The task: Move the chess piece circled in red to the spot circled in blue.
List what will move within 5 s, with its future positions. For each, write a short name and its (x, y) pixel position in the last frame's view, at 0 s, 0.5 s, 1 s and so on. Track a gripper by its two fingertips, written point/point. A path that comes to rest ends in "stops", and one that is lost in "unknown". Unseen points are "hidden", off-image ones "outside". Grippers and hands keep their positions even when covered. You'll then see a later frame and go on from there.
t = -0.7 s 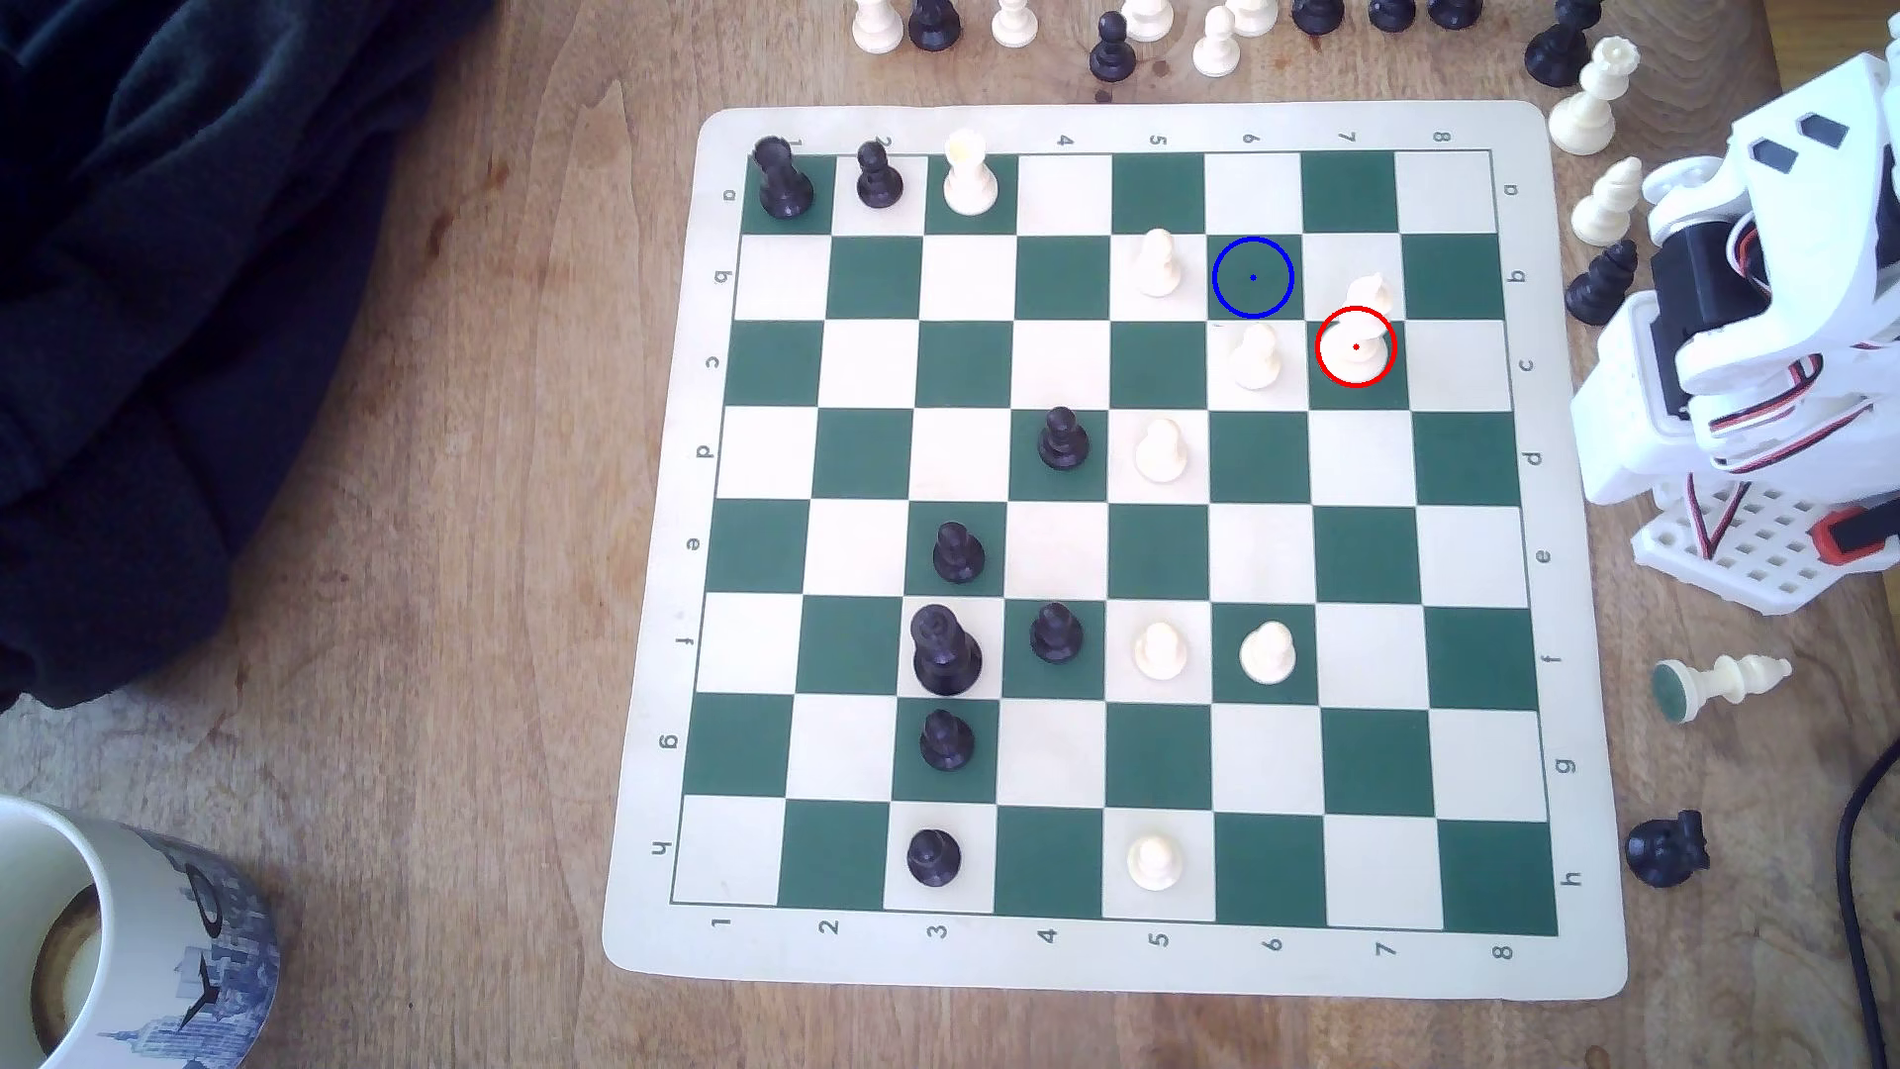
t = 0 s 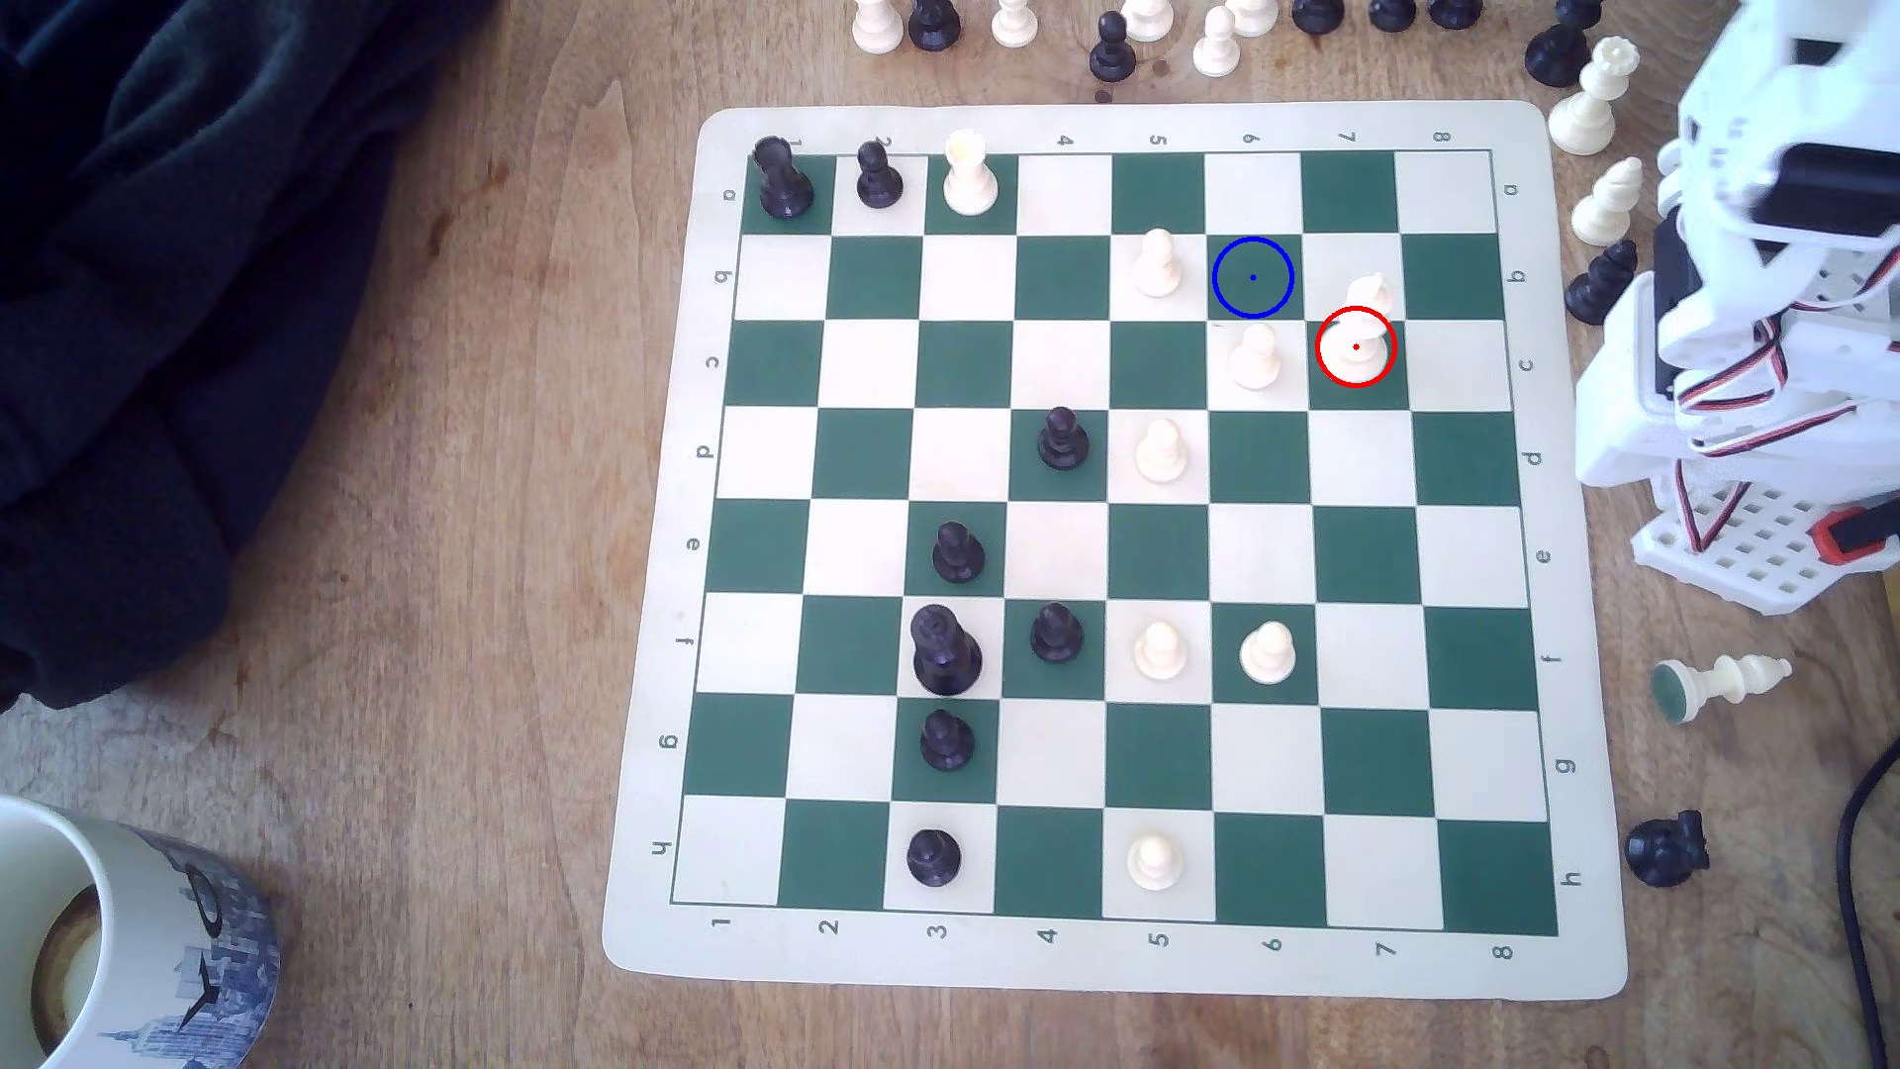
white chess king: (1357, 330) (1357, 330) (1357, 330) (1357, 330) (1357, 330) (1357, 330) (1357, 330) (1357, 330) (1357, 330) (1363, 327) (1345, 290)
gripper: outside outside (1341, 105)/(1341, 104) (1411, 195)/(1356, 145) (1442, 242)/(1380, 206) (1409, 270)/(1352, 239) (1400, 305)/(1345, 279) (1402, 325)/(1356, 305) (1400, 327)/(1370, 314) (1401, 329)/(1376, 319) (1404, 259)/(1379, 247)

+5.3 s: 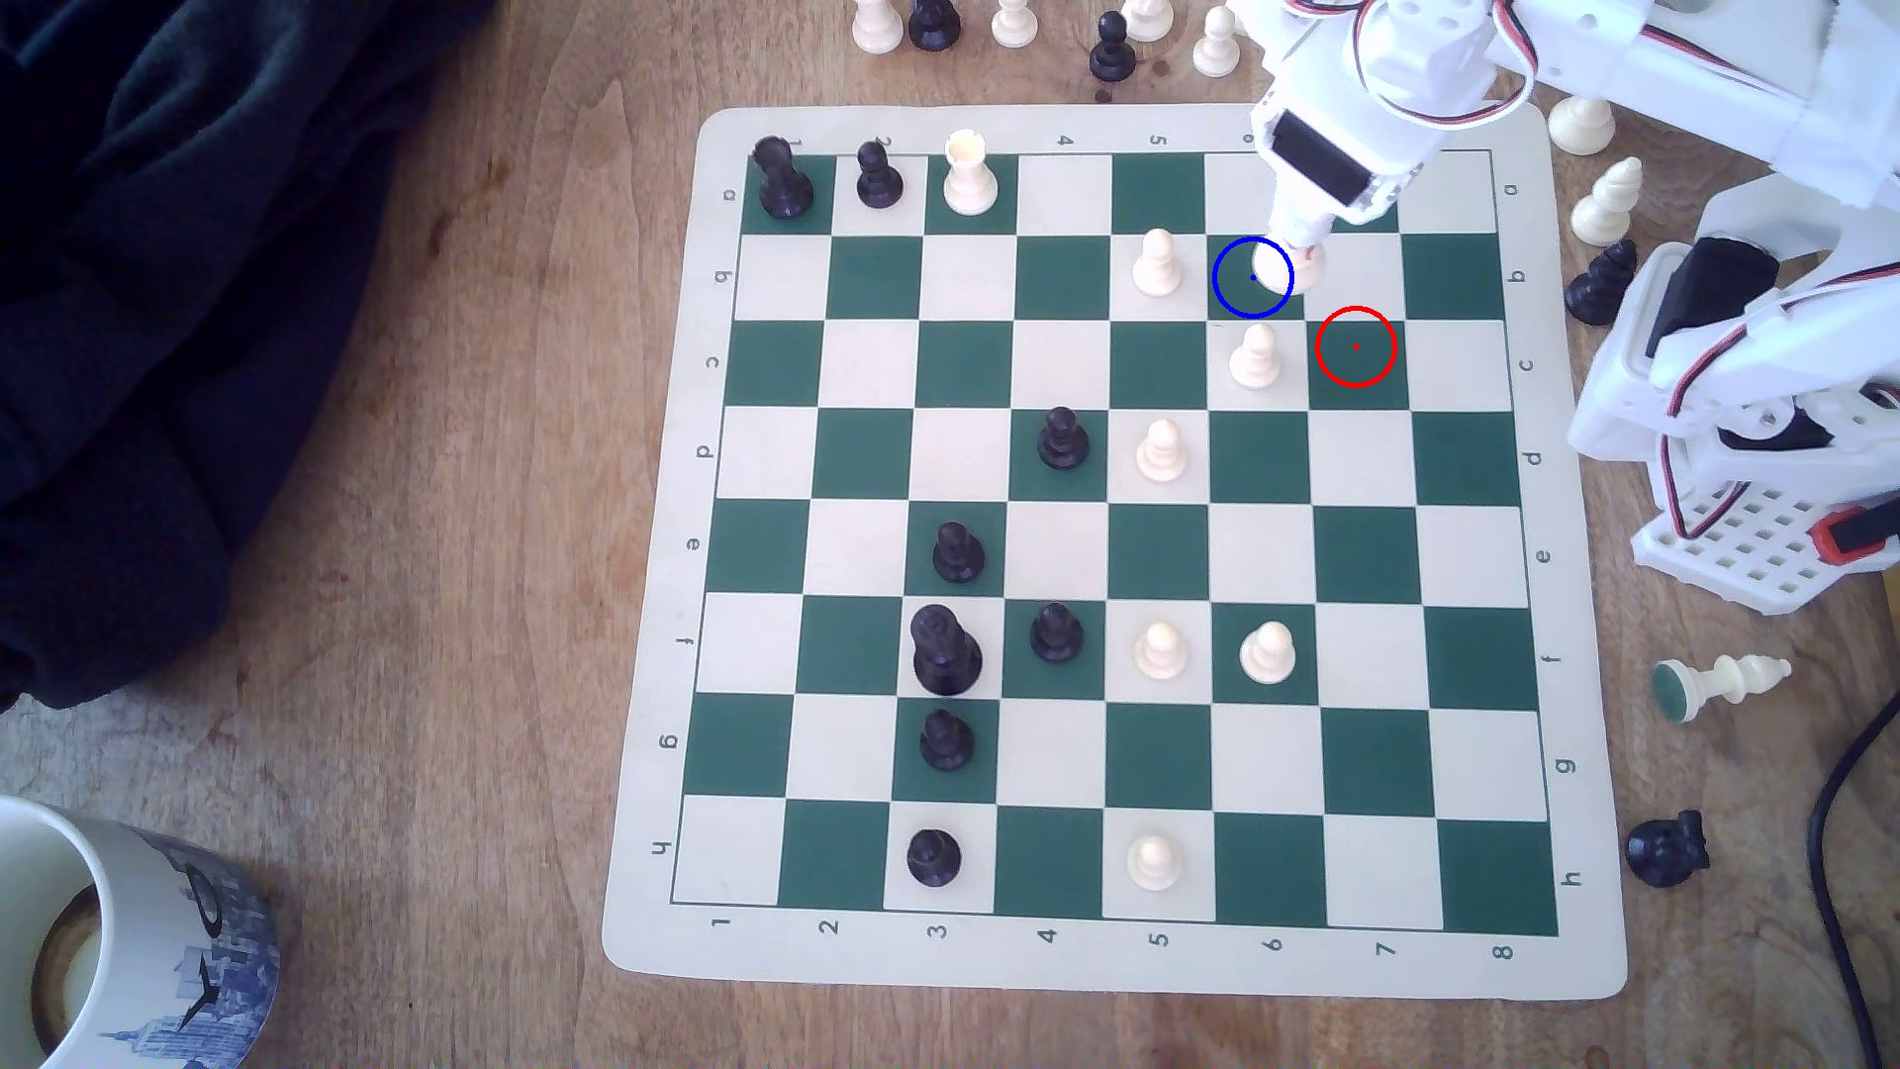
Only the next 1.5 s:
gripper: (1345, 232)/(1321, 220) (1304, 229)/(1281, 217) stops

